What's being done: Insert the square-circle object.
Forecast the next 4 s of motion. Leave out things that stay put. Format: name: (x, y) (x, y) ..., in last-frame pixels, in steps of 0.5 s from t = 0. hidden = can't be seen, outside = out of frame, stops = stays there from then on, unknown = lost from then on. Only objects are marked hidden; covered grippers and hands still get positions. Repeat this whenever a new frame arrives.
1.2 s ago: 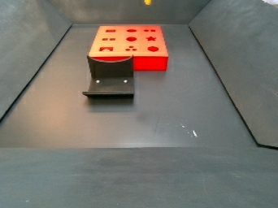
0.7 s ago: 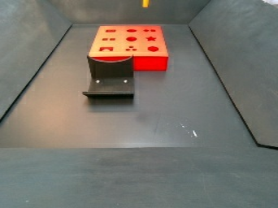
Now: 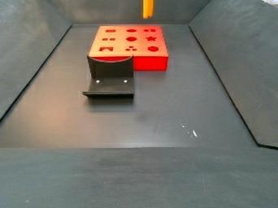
yellow two-pronged peg: (148, 9) (149, 10) (150, 12) (149, 13) (150, 14) (151, 14) stops

